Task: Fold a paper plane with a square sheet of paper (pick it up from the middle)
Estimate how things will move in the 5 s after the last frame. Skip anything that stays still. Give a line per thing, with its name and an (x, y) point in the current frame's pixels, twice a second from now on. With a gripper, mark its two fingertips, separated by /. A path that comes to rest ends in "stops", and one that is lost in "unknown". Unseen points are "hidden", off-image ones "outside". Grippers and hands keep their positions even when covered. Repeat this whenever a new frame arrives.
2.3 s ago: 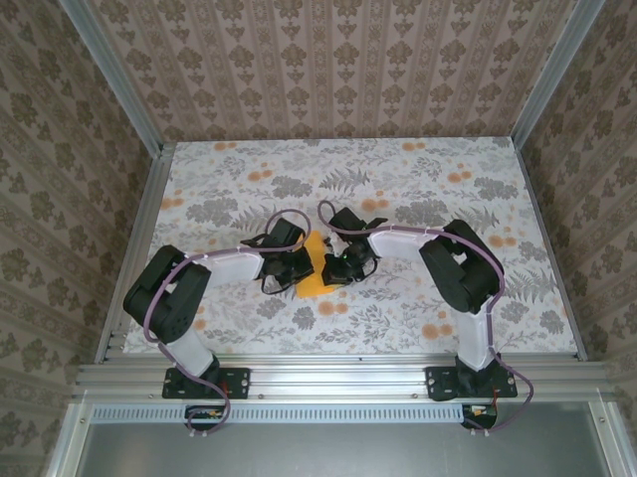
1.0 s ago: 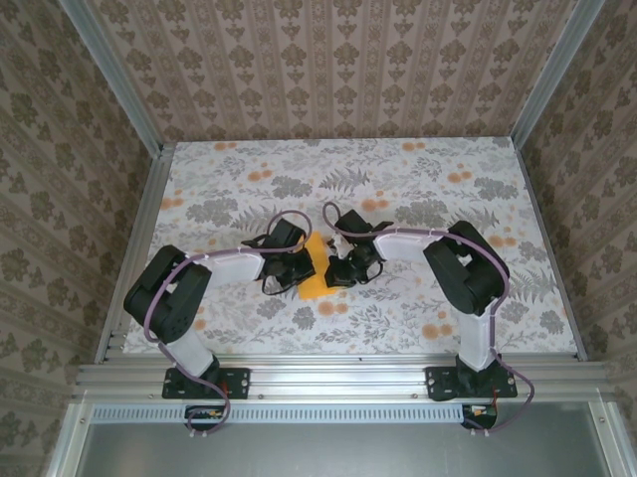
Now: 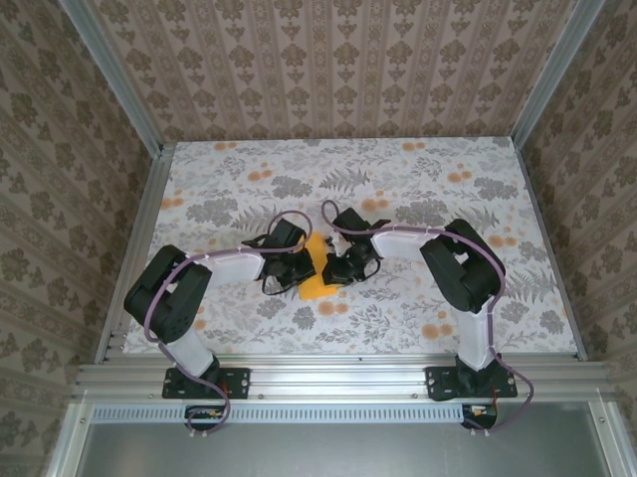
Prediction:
robot's left gripper: (310, 275)/(310, 275) (294, 266)/(295, 266) (290, 251)/(291, 251) (309, 272)/(310, 271) (304, 276)/(304, 276) (305, 275)/(305, 275) (304, 275)/(304, 275) (306, 275)/(306, 275) (307, 275)/(307, 275) (293, 266)/(307, 258) (288, 290)/(302, 279)
robot's right gripper: (325, 286)/(327, 287) (328, 289)/(330, 290) (330, 291)/(332, 291) (331, 292)/(332, 292) (331, 292)/(332, 292) (318, 278)/(319, 278) (315, 284)/(316, 284) (330, 292)/(332, 292) (349, 300)/(351, 301) (328, 264)/(336, 265) (326, 274)/(333, 274)

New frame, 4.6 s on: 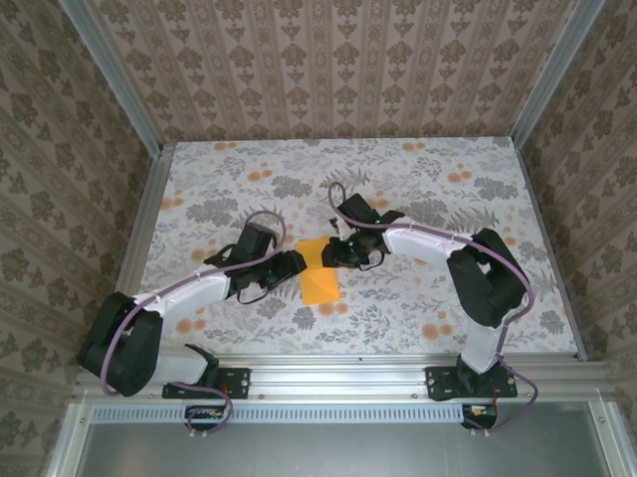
orange paper: (317, 270) (317, 270) (317, 268) (317, 264) (317, 263) (314, 261) (303, 253) (277, 232) (299, 257) (319, 261) (327, 260)
robot's left gripper: (288, 275)/(303, 266) (290, 293)/(304, 282) (299, 300)/(313, 290) (312, 291)/(320, 285) (315, 278)/(321, 273) (312, 283)/(313, 281) (293, 267)/(293, 267) (257, 249)/(257, 249) (302, 268)/(302, 268) (332, 273)/(332, 273) (338, 268)/(340, 268)
robot's right gripper: (325, 265)/(333, 265) (327, 274)/(334, 275) (329, 271)/(335, 272) (328, 271)/(334, 272) (328, 271)/(334, 273) (327, 271)/(334, 273) (332, 237)/(349, 242) (370, 234)/(396, 243) (398, 233)/(423, 246) (392, 250)/(414, 263) (356, 267)/(369, 275)

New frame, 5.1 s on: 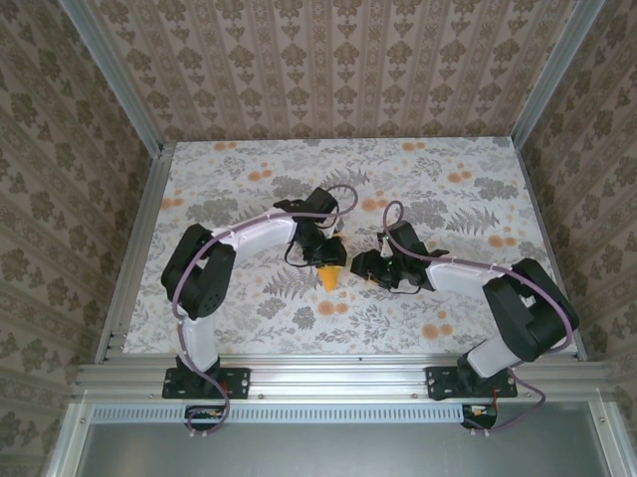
robot's left gripper: (337, 267)/(342, 267) (327, 252)/(337, 248) (314, 251)/(319, 249) (312, 259)/(315, 257) (312, 259)/(315, 258) (313, 259)/(315, 258) (314, 258)/(318, 257) (311, 253)/(315, 251) stops
robot's right gripper: (352, 270)/(364, 276) (340, 263)/(351, 273) (342, 267)/(353, 279) (343, 269)/(354, 283) (343, 274)/(352, 284) (341, 275)/(342, 275) (328, 269)/(328, 269) (328, 271)/(329, 271) (323, 267)/(324, 268) stops

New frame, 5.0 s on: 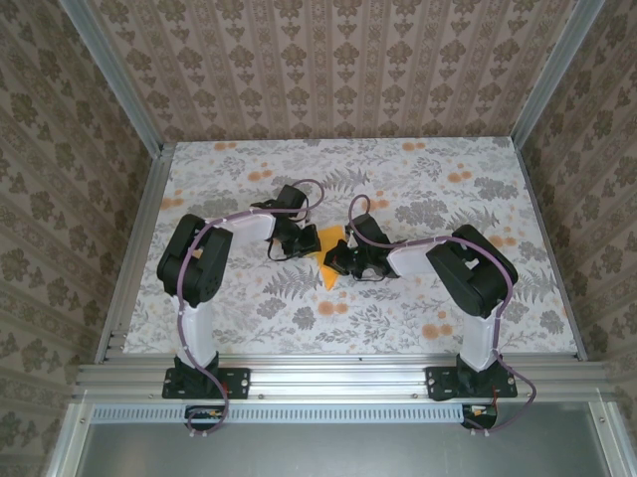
robot's left gripper: (315, 253)/(317, 252) (316, 253)/(318, 252) (317, 253)/(318, 253) (317, 253)/(319, 253) (317, 253)/(319, 252) (317, 255)/(319, 254) (322, 265)/(323, 265) stops
robot's right gripper: (324, 264)/(325, 264) (326, 266)/(327, 267) (326, 266)/(328, 267) (326, 268)/(329, 269) (321, 264)/(328, 269) (327, 269)/(328, 269) (328, 269)/(328, 269) (328, 269)/(328, 269) (329, 272)/(329, 273) (330, 278)/(331, 278) (329, 282)/(329, 282)

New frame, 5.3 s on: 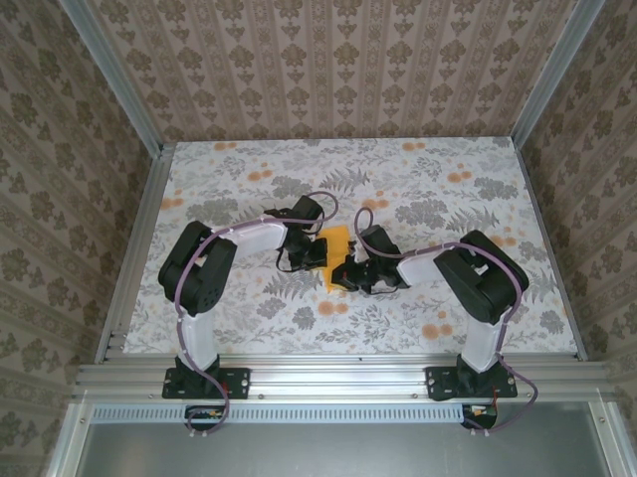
robot's left gripper: (321, 268)/(321, 268) (321, 268)/(321, 268) (321, 268)/(321, 268) (321, 267)/(322, 267) (321, 267)/(322, 267) (321, 267)/(322, 267) (324, 266)/(328, 264) (330, 280)/(331, 280) stops
robot's right gripper: (329, 283)/(329, 284) (327, 288)/(327, 288) (326, 290)/(326, 290) (334, 267)/(337, 268) (337, 267)/(338, 267) (339, 269)/(340, 270) (340, 268)/(340, 269) (339, 266)/(340, 266) (339, 266)/(340, 266) (339, 265)/(340, 266) (351, 249)/(352, 250)

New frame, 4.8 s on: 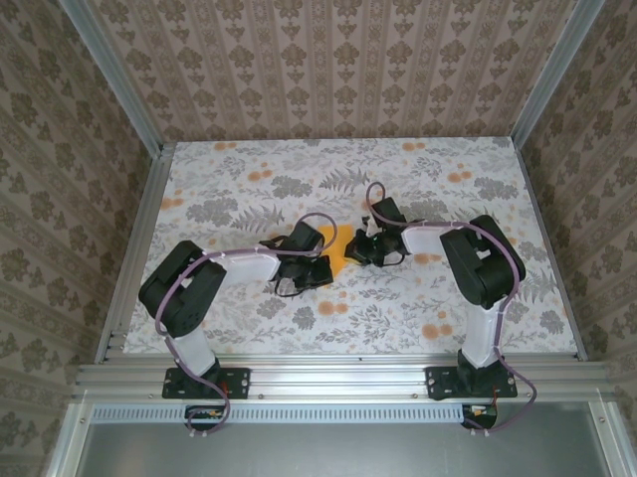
robot's left gripper: (328, 282)/(328, 282) (328, 283)/(328, 283) (328, 283)/(328, 283) (328, 285)/(328, 284) (322, 273)/(336, 274) stops
robot's right gripper: (346, 257)/(347, 258) (348, 239)/(350, 240) (340, 267)/(341, 267) (365, 243)/(366, 244) (372, 240)/(388, 251) (397, 238)/(415, 255) (396, 243)/(415, 260) (388, 248)/(406, 264) (350, 261)/(363, 270) (345, 258)/(351, 263) (341, 254)/(344, 257)

